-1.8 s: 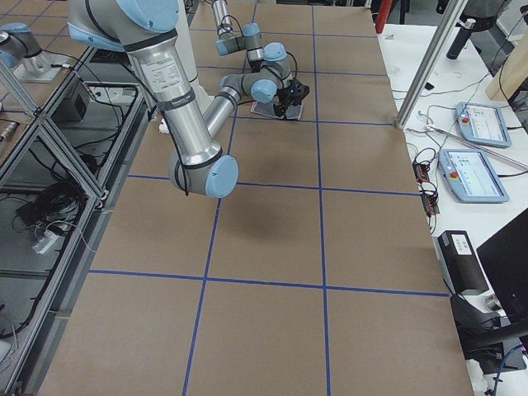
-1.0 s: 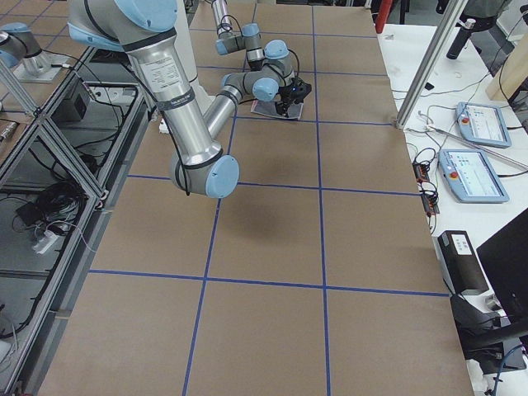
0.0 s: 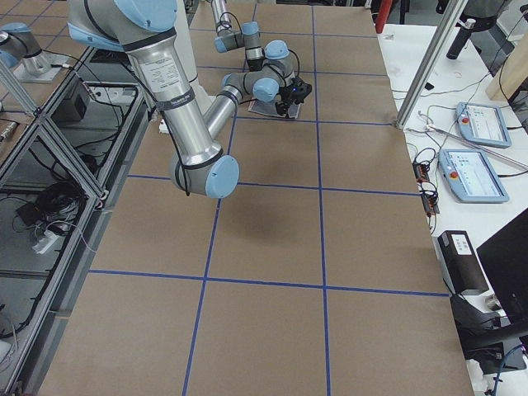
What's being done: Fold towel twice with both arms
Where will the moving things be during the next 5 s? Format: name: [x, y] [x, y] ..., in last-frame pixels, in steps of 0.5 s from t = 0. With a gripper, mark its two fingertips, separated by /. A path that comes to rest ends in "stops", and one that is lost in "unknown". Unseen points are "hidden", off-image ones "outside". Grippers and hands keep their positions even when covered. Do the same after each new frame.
gray and pink towel: [276, 104] [275, 104] [282, 106] [294, 110] [301, 114] [305, 116] [307, 117] stops
robot's left gripper: [262, 98]/[262, 98] [260, 94]/[261, 94] [271, 98]/[271, 98] [288, 95]/[289, 95] [300, 103]/[301, 103] [315, 105]/[315, 105] [320, 110]/[321, 111] [321, 114]/[325, 115] [321, 109]/[335, 109] [314, 95]/[329, 95] [307, 71]/[321, 72]

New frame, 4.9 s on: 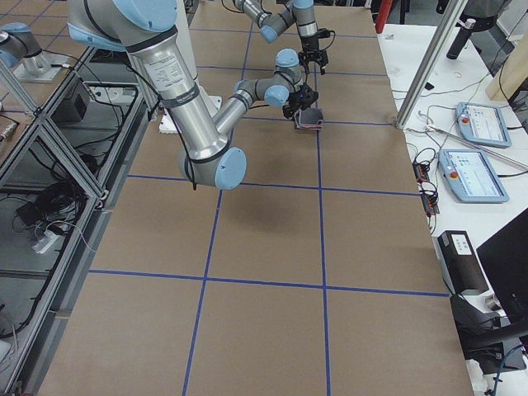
robot's right gripper: [309, 107]/[294, 120] [317, 105]/[302, 117] [316, 110]/[302, 121] [314, 113]/[300, 124] [313, 114]/[299, 125] [311, 117]/[300, 125] [309, 119]/[302, 124] [306, 121]/[302, 124] stops

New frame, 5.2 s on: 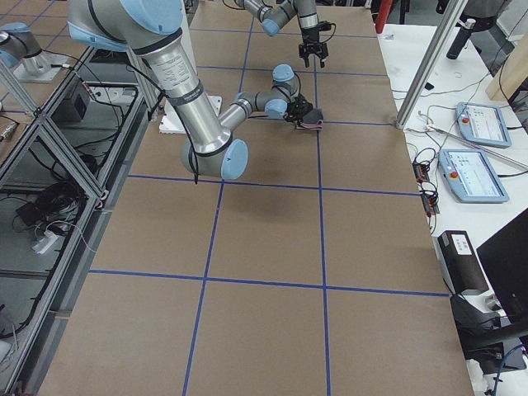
robot's left gripper: [308, 68]/[322, 69] [309, 68]/[322, 68] [309, 68]/[323, 68] [309, 68]/[323, 69] [309, 69]/[323, 69] [309, 69]/[323, 69] [309, 69]/[323, 69] [309, 68]/[324, 68] [310, 63]/[324, 63] [310, 56]/[325, 56] [311, 54]/[326, 54]
robot's right gripper: [302, 121]/[299, 123] [300, 121]/[300, 121] [302, 120]/[302, 120] [303, 121]/[303, 121] [302, 124]/[302, 124] [304, 124]/[299, 127] [309, 115]/[297, 125] [317, 102]/[302, 114] [319, 98]/[305, 110] [319, 98]/[305, 110] [317, 105]/[303, 116]

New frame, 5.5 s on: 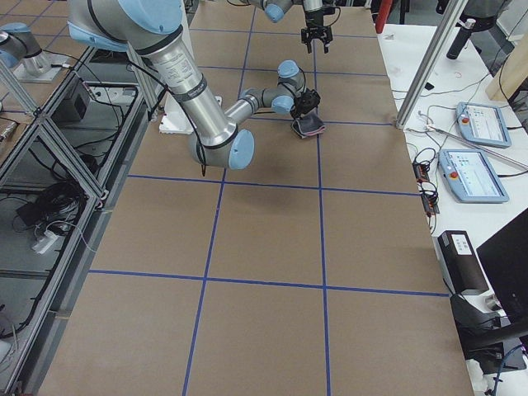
robot's left gripper: [311, 54]/[326, 54] [311, 54]/[326, 54] [311, 54]/[326, 54] [311, 53]/[326, 54] [311, 54]/[326, 54] [311, 53]/[326, 54] [311, 53]/[326, 54] [311, 53]/[326, 54] [311, 53]/[327, 53] [307, 45]/[319, 47] [298, 29]/[302, 36]
robot's right gripper: [317, 107]/[302, 119] [318, 107]/[304, 118] [317, 111]/[303, 122] [316, 114]/[302, 125] [321, 106]/[306, 118] [325, 105]/[311, 117] [321, 108]/[307, 119] [321, 110]/[306, 121] [326, 108]/[310, 119] [332, 120]/[316, 134] [330, 146]/[317, 163]

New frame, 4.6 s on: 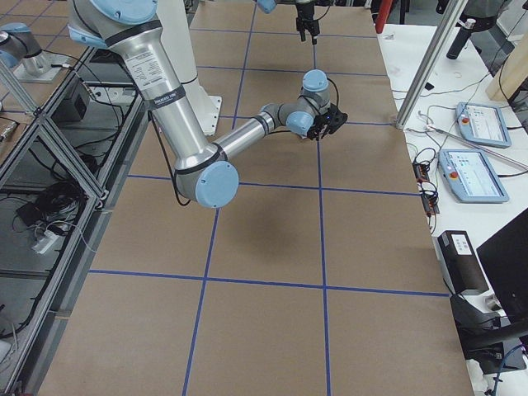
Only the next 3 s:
robot's left gripper: [304, 42]/[314, 45] [297, 25]/[299, 32] [294, 12]/[291, 21] [293, 6]/[287, 14] [290, 1]/[286, 8] outside/[287, 4] outside/[289, 4]
robot's right gripper: [332, 126]/[317, 140] [329, 153]/[317, 171] [319, 182]/[313, 205] [309, 205]/[309, 230] [306, 205]/[307, 231] stops

